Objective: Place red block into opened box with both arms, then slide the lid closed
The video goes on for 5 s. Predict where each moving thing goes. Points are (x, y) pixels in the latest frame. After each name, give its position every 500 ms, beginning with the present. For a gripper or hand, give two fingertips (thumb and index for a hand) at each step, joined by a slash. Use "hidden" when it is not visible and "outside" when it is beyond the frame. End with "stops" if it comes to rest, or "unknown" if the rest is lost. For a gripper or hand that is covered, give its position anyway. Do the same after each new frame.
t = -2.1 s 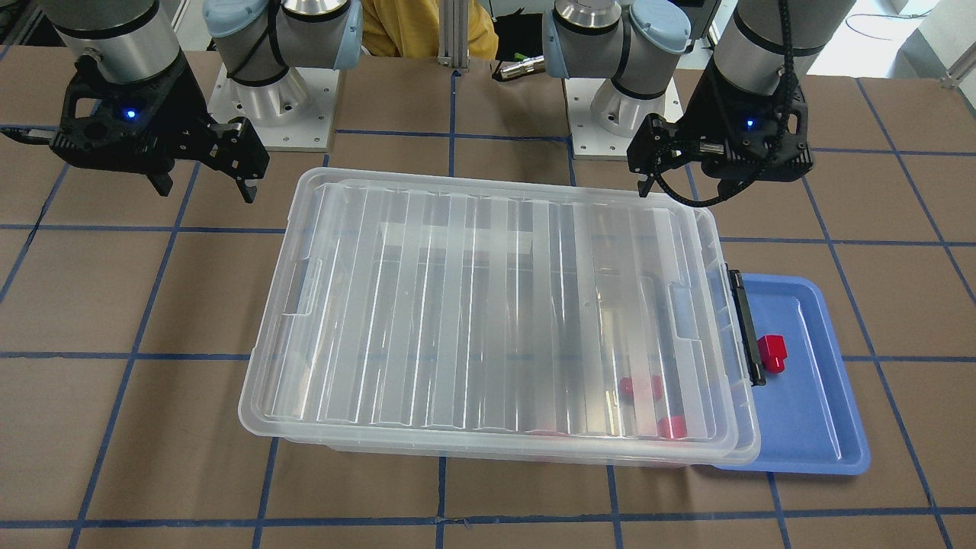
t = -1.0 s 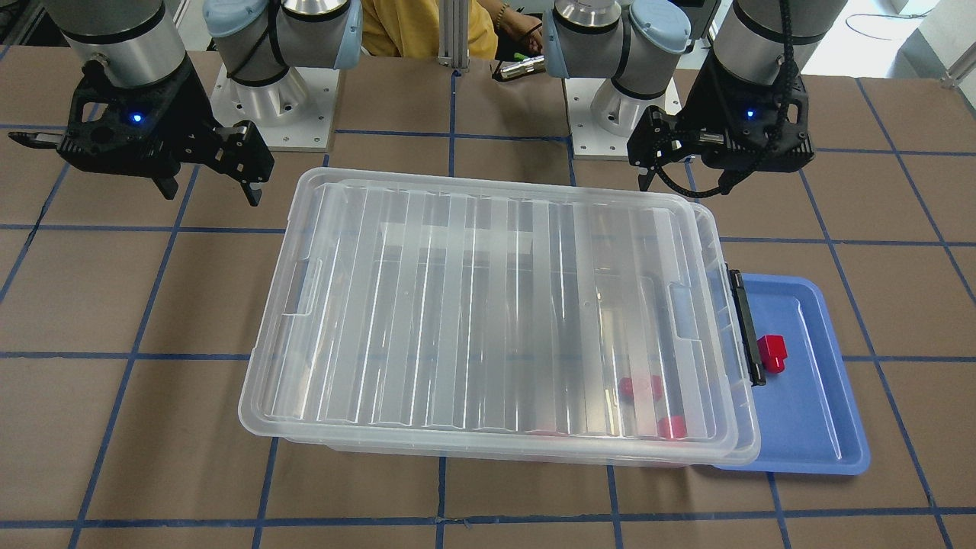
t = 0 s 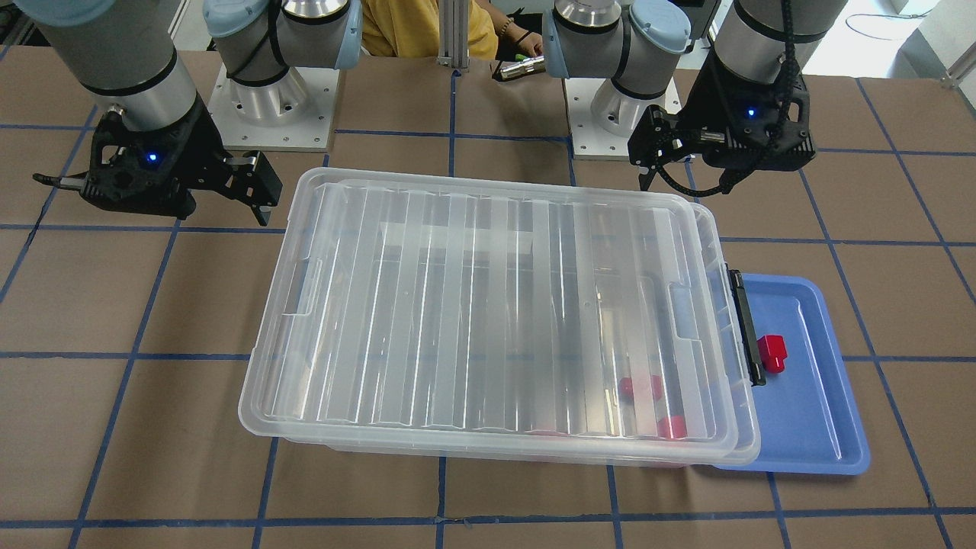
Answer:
clear plastic lid: (497, 310) (497, 310) (497, 310) (496, 310) (493, 310) (483, 310) (471, 311) (452, 310) (433, 310) (412, 308) (389, 307)
robot's right gripper: (263, 220)/(190, 214) (272, 260)/(201, 255) (285, 286)/(217, 282) (290, 295)/(224, 292) (288, 301)/(223, 297) (283, 303)/(217, 300) (265, 305)/(199, 303) (237, 306)/(169, 304) (222, 304)/(151, 303) (194, 303)/(124, 302) (175, 301)/(102, 302)

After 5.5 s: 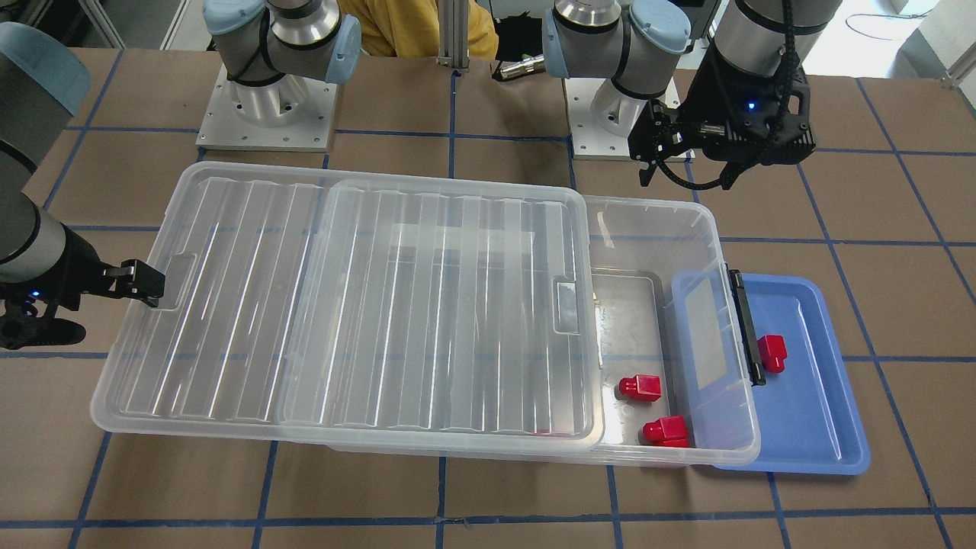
red block: (773, 352) (773, 352) (773, 352) (773, 352) (773, 352) (773, 352) (778, 353) (787, 354) (800, 345) (825, 302) (767, 301)
robot's left gripper: (719, 185)/(646, 182) (720, 186)/(647, 182) (789, 201)/(718, 194) (858, 244)/(799, 235) (850, 320)/(796, 307) (819, 347)/(771, 337) (792, 350)/(754, 343) (778, 350)/(756, 346) (807, 346)/(788, 342) (841, 297)/(818, 292) (711, 280)/(687, 276)
robot's right gripper: (152, 299)/(79, 301) (146, 298)/(72, 300) (145, 294)/(70, 296) (147, 253)/(69, 249) (200, 234)/(122, 224) (231, 219)/(154, 210) (231, 207)/(154, 197) (230, 201)/(153, 191) stops

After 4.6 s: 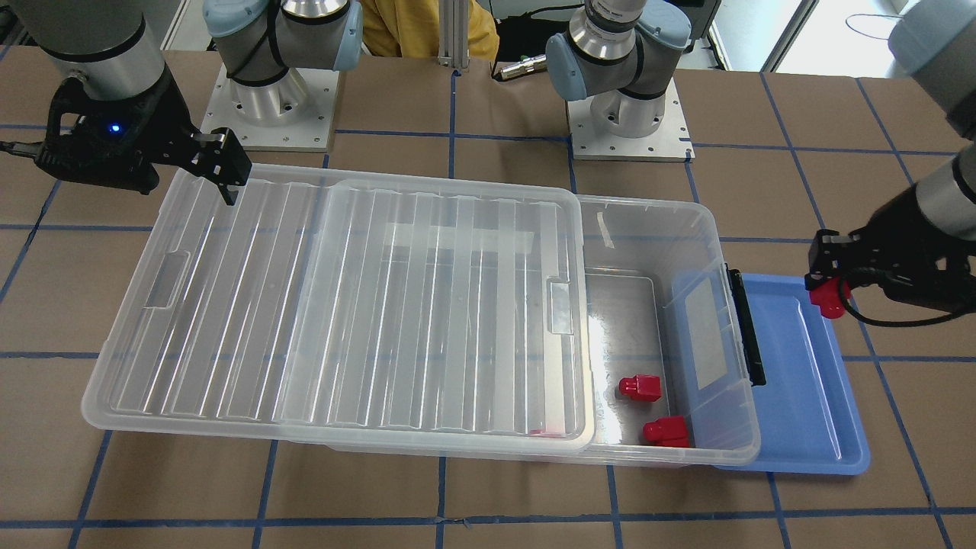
red block: (828, 296) (756, 302) (685, 308) (645, 315) (637, 324) (631, 325) (625, 326) stops
robot's left gripper: (828, 292)/(805, 287) (697, 281)/(673, 277) (660, 299)/(639, 297) (647, 312)/(627, 311) (639, 317)/(620, 316) (635, 319)/(616, 318) (667, 319)/(613, 317) (698, 286)/(635, 283) (710, 228)/(634, 221) (711, 216)/(636, 209) (710, 215)/(635, 209)
robot's right gripper: (230, 199)/(152, 189) (230, 196)/(152, 186) (230, 196)/(153, 185) (230, 196)/(152, 185) (230, 196)/(152, 186) (230, 196)/(152, 186) (230, 196)/(152, 186) (229, 196)/(151, 185) (216, 202)/(137, 191) (153, 224)/(76, 212) (116, 257)/(42, 246)

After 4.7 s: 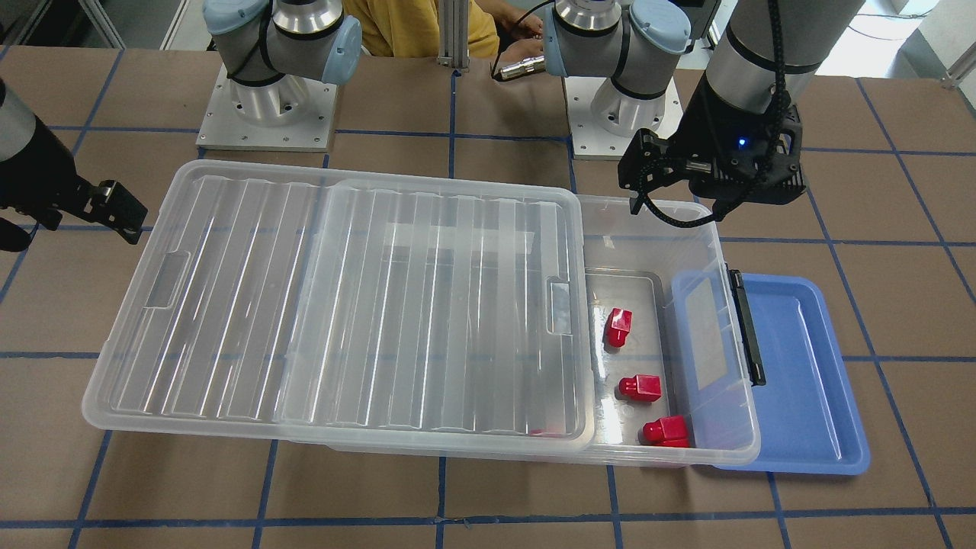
clear plastic lid: (358, 303) (358, 303) (358, 303) (360, 304) (367, 305) (398, 308) (424, 308) (452, 309) (476, 310) (491, 310) (494, 310)
human hand: (514, 47)/(500, 59) (519, 46)/(516, 56) (524, 45)/(531, 52) (526, 44)/(538, 50) (526, 44)/(538, 50) outside outside outside outside outside outside
robot's right gripper: (133, 237)/(58, 224) (111, 263)/(39, 252) (123, 267)/(54, 258) (133, 272)/(65, 264) (142, 277)/(74, 270) (171, 288)/(101, 285) (196, 292)/(125, 293) (225, 296)/(155, 301) (247, 296)/(177, 303) (261, 294)/(191, 303) (259, 294)/(188, 303)

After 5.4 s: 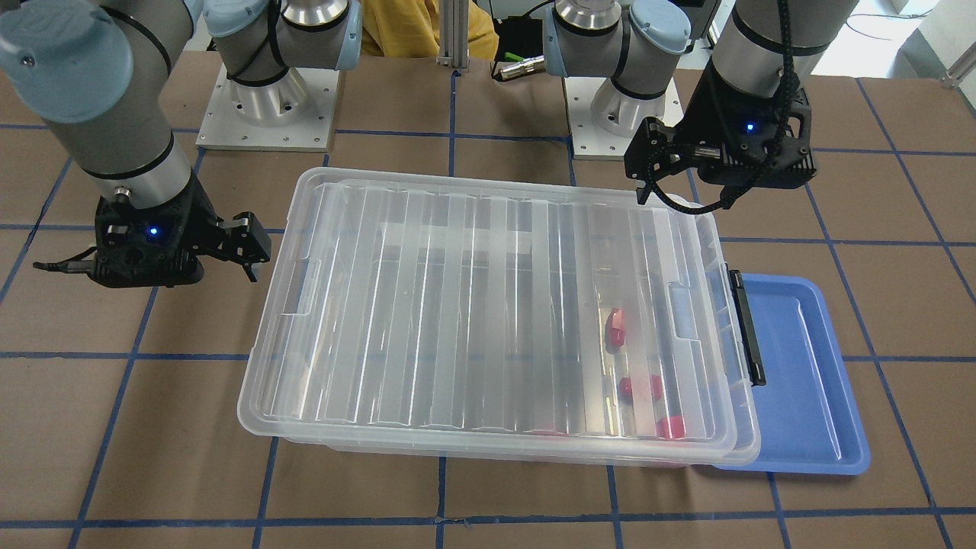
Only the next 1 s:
robot's right gripper: (253, 277)/(177, 281) (302, 241)/(228, 238) (272, 218)/(196, 212)

